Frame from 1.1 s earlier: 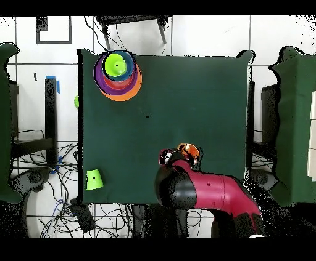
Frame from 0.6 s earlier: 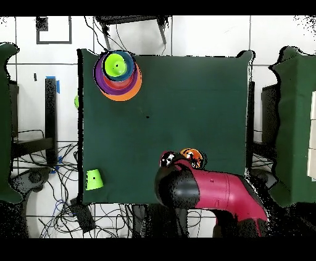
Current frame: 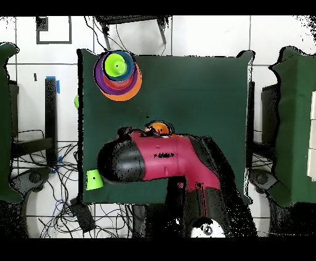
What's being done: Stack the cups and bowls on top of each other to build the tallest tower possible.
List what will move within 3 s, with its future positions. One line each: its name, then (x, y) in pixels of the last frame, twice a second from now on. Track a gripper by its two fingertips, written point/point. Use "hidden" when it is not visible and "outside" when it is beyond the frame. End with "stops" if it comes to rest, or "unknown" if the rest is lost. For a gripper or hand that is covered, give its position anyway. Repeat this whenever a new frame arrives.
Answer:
orange cup: (159, 132) (131, 103) hidden hidden hidden hidden hidden
robot gripper: (156, 131)/(148, 134) (127, 105)/(119, 108) (117, 91)/(109, 94) (114, 79)/(106, 82) (112, 74)/(104, 77) (112, 75)/(104, 78) (114, 76)/(106, 79)

